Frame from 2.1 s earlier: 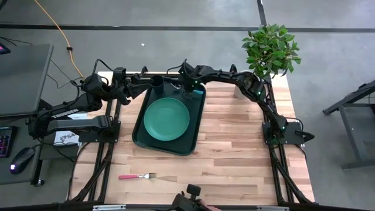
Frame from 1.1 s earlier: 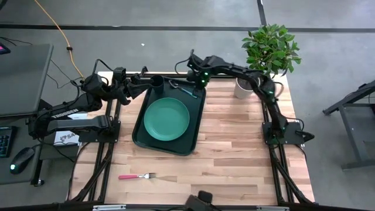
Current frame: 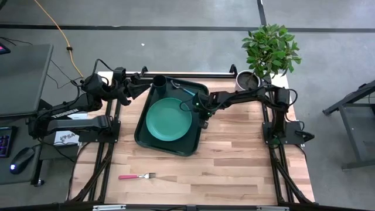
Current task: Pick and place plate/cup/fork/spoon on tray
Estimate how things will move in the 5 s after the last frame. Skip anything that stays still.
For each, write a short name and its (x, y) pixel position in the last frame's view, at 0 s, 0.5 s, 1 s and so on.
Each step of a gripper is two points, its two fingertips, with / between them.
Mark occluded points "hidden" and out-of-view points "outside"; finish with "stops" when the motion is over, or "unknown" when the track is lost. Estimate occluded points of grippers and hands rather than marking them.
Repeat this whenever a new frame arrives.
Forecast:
dark green tray: (172, 117) (181, 117) (186, 117) stops
green plate: (169, 120) (179, 120) (183, 121) stops
dark cup: (160, 84) (168, 85) (173, 86) stops
blue-handled spoon: (185, 89) (194, 90) (198, 90) stops
pink-handled fork: (137, 176) (137, 176) (137, 176) (137, 176) (137, 176) (137, 176) (146, 163) (158, 147) (171, 130) (180, 121) (186, 120)
robot's left gripper: (153, 81)/(150, 85) (153, 81)/(150, 85) (157, 100)/(154, 104) (138, 153)/(136, 159) (136, 175)/(136, 181) (139, 170)/(139, 177) (140, 171)/(140, 171) (149, 163)/(149, 163) (170, 131)/(170, 131) (179, 120)/(179, 120) (189, 121)/(189, 121)
robot's right gripper: (201, 117)/(201, 117) (214, 118)/(214, 118) (208, 111)/(208, 111) (214, 111)/(214, 111) (213, 111)/(213, 111) (212, 113)/(212, 113) (207, 113)/(207, 113) (199, 114)/(199, 114) (196, 115)/(196, 113) (194, 118)/(195, 114) (189, 113)/(193, 110)

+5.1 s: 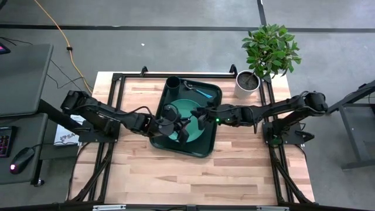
pink-handled fork: (187, 121) (192, 124) (223, 124) (217, 121) (212, 117) (208, 111) (209, 100) (209, 93) (203, 97) (203, 100) (205, 99)
robot's left gripper: (189, 121)/(189, 121) (190, 122)/(191, 123) (177, 105)/(179, 112) (181, 119)/(181, 123) (178, 126)/(176, 131) (164, 114)/(159, 120) (164, 108)/(160, 115) (167, 94)/(165, 99) stops
robot's right gripper: (191, 111)/(193, 109) (195, 109)/(195, 109) (220, 114)/(220, 114) (215, 114)/(215, 114) (210, 111)/(210, 111) (200, 102)/(200, 102) (205, 94)/(205, 94) (207, 85)/(207, 85) (197, 92)/(197, 92) (196, 98)/(196, 98) (196, 94)/(196, 94)

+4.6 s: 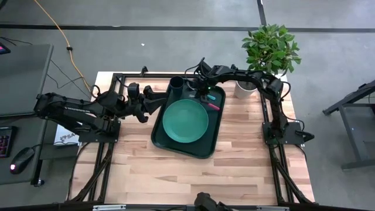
robot's right gripper: (195, 98)/(195, 98) (196, 95)/(196, 95) (194, 94)/(194, 94) (194, 96)/(194, 96) (195, 95)/(195, 92) (196, 87)/(197, 84) (204, 93)/(204, 93) (202, 93)/(202, 93) (201, 97)/(201, 97) (198, 98)/(198, 98) (195, 87)/(195, 87)

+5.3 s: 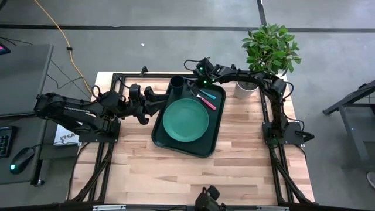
robot's left gripper: (168, 96)/(167, 101) (168, 96)/(167, 102) (168, 97)/(167, 102) (168, 97)/(167, 102) (168, 97)/(167, 102) (168, 97)/(167, 102) (169, 99)/(169, 104) (170, 100)/(170, 105) (170, 109)/(168, 115) (170, 105)/(169, 111) (167, 100)/(167, 106)
robot's right gripper: (193, 85)/(193, 85) (193, 88)/(193, 88) (195, 86)/(195, 86) (194, 89)/(194, 89) (191, 92)/(191, 92) (197, 83)/(197, 83) (204, 112)/(204, 112) (210, 107)/(210, 107) (212, 99)/(212, 99) (212, 103)/(212, 103) (226, 101)/(226, 101)

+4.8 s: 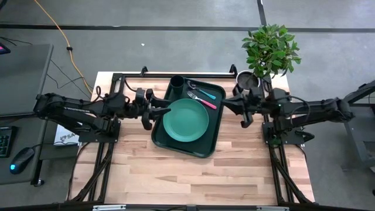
robot's left gripper: (170, 102)/(170, 109) (159, 102)/(159, 108) (151, 117)/(151, 118) (147, 127)/(147, 127) stops
robot's right gripper: (221, 101)/(221, 101) (227, 100)/(227, 100) (222, 103)/(222, 103) (221, 104)/(221, 104) (221, 106)/(221, 106) (225, 108)/(225, 108) (241, 117)/(241, 117) (238, 121)/(238, 121) (233, 124)/(233, 124) stops

